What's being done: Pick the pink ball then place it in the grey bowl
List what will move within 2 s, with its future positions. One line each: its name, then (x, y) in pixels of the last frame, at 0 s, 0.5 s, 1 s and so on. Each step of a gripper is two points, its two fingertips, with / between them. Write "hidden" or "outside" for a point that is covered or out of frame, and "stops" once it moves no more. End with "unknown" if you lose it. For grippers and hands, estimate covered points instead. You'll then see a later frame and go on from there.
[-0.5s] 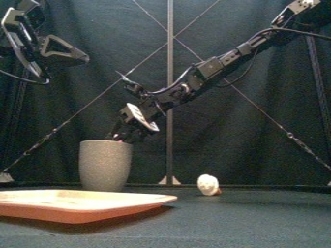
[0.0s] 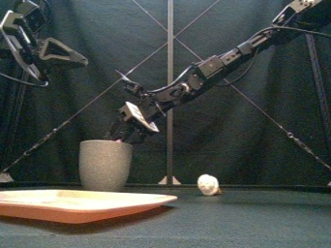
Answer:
left gripper: (87, 62)/(85, 64) (87, 64)/(85, 66) (86, 65)/(84, 68) (86, 67)/(84, 70) (84, 71)/(82, 74)
right gripper: (100, 145)/(116, 152) (115, 121)/(126, 130) (157, 87)/(163, 101) (202, 59)/(200, 77) (213, 55)/(210, 75)

